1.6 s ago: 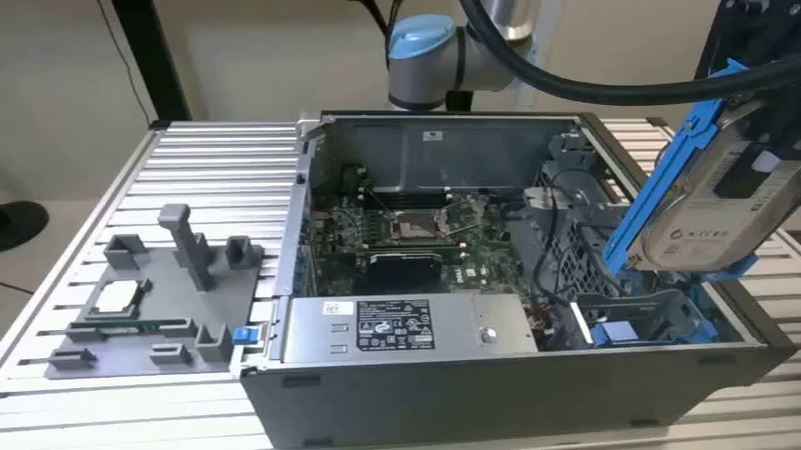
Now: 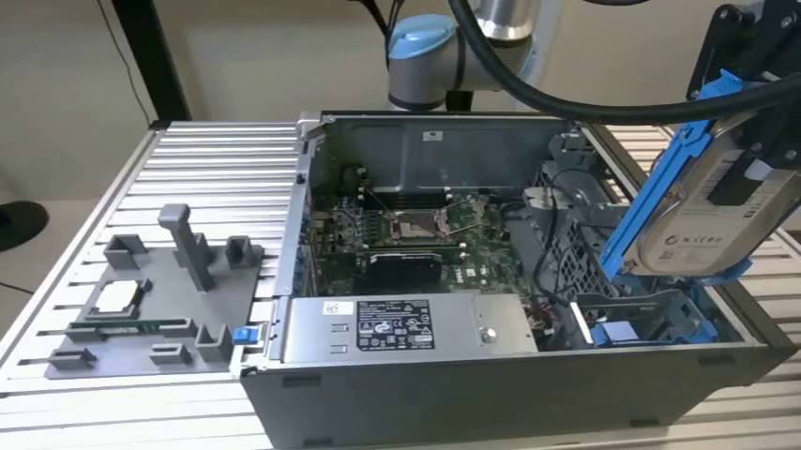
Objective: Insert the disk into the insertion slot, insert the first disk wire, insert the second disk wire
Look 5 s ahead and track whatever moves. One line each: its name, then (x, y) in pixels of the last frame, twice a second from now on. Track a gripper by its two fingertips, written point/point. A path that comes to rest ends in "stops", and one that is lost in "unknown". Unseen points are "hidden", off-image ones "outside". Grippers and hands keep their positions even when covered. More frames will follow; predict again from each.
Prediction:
hard drive in blue caddy: (730, 190) (727, 195) (724, 199) (721, 203) (718, 207) (715, 210) (712, 214) (708, 217) (705, 223) stops
gripper: (708, 187)/(708, 187) (704, 192)/(704, 192) (700, 197)/(700, 197) (698, 201)/(698, 201) (695, 204)/(695, 204) (692, 208)/(692, 208) (690, 209)/(690, 209) (686, 211)/(686, 211) (682, 218)/(682, 218) stops

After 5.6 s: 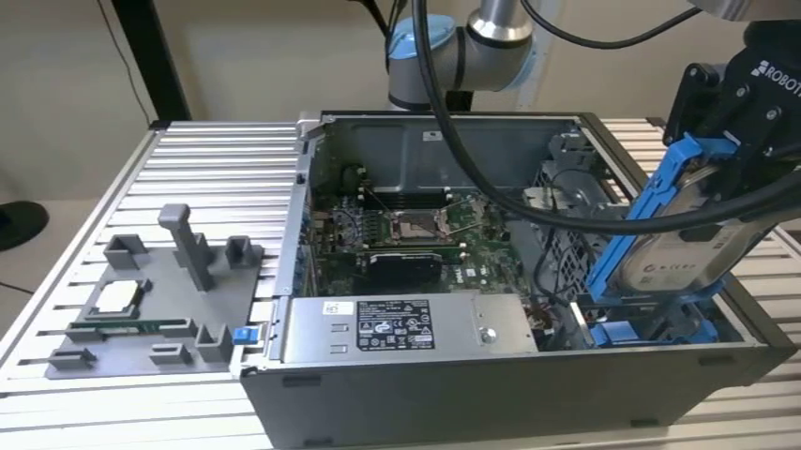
hard drive in blue caddy: (701, 230) (700, 231) (698, 235) (695, 241) (692, 245) (690, 247) (688, 251) (685, 256) (682, 262) (679, 267) (675, 273)
gripper: (680, 223)/(680, 223) (680, 223)/(680, 223) (679, 227)/(679, 227) (675, 233)/(675, 233) (673, 234)/(673, 234) (667, 233)/(667, 233) (669, 237)/(669, 237) (666, 245)/(666, 245) (662, 250)/(662, 250) (661, 253)/(661, 253) (657, 259)/(657, 259)

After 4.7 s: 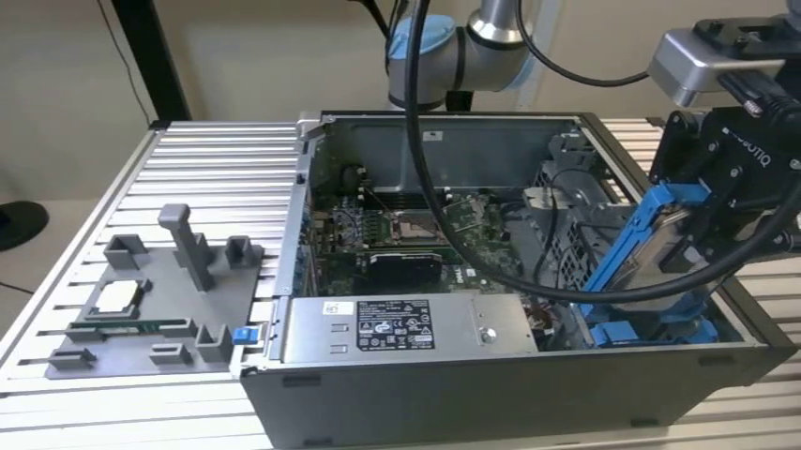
hard drive in blue caddy: (678, 269) (673, 277) (668, 283) (664, 289) (660, 294) (656, 300) (656, 300) (639, 319) (612, 350) stops
gripper: (660, 256)/(660, 256) (655, 262)/(655, 262) (651, 269)/(651, 269) (646, 276)/(646, 276) (641, 282)/(641, 282) (640, 284)/(640, 284) (640, 284)/(640, 284) (627, 238)/(671, 320) (627, 237)/(671, 319) (634, 225)/(680, 308) (637, 215)/(685, 297)

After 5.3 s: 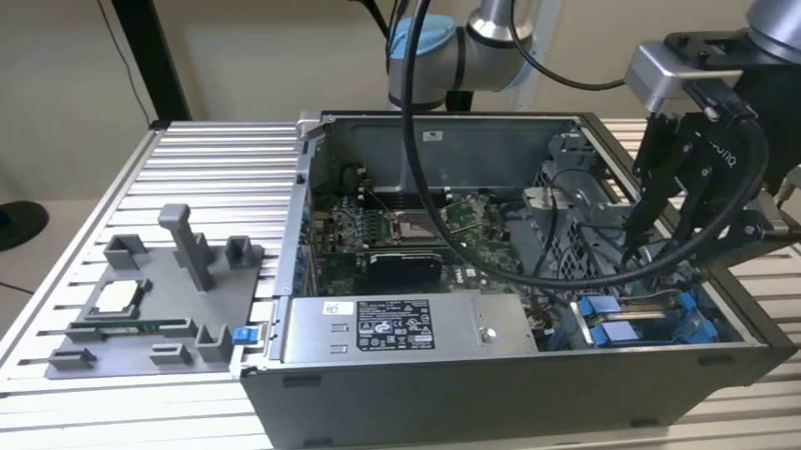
gripper: (632, 208)/(678, 287) (623, 194)/(666, 267) (622, 188)/(664, 259) (619, 191)/(659, 262) (619, 190)/(660, 260) (619, 190)/(660, 260) (619, 189)/(659, 259) (620, 186)/(661, 256) (620, 188)/(661, 258) (633, 232)/(633, 232) (634, 234)/(634, 234)

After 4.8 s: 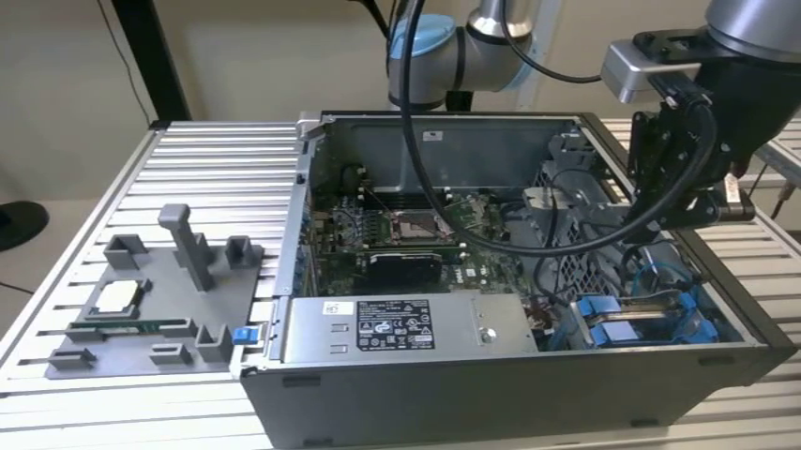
gripper: (633, 233)/(633, 233) (636, 238)/(636, 238) (640, 248)/(640, 248) (647, 258)/(647, 258) (657, 266)/(657, 266) (661, 267)/(661, 267) (661, 267)/(661, 267) (660, 268)/(660, 268) (661, 272)/(661, 272) (665, 276)/(665, 276) (663, 281)/(663, 281)

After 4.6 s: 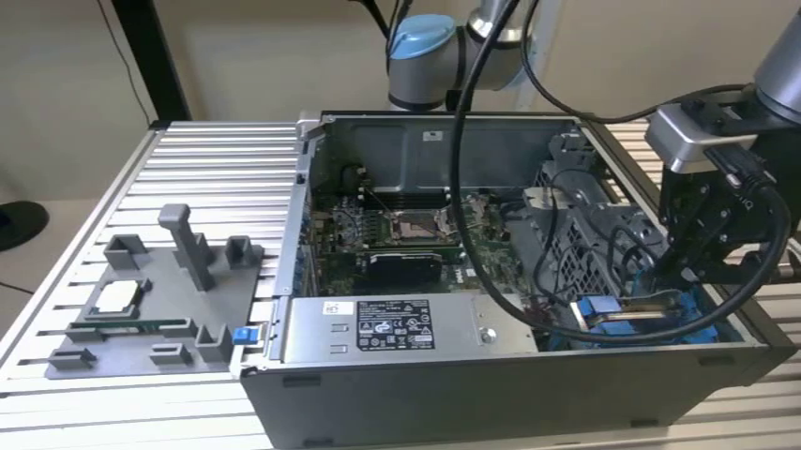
gripper: (665, 277)/(665, 277) (662, 282)/(662, 282) (662, 286)/(662, 286) (660, 287)/(660, 287) (658, 287)/(658, 287) (656, 290)/(656, 290) (654, 292)/(654, 292) (652, 295)/(652, 295) (642, 246)/(688, 321) (653, 230)/(703, 306) (656, 226)/(708, 302)

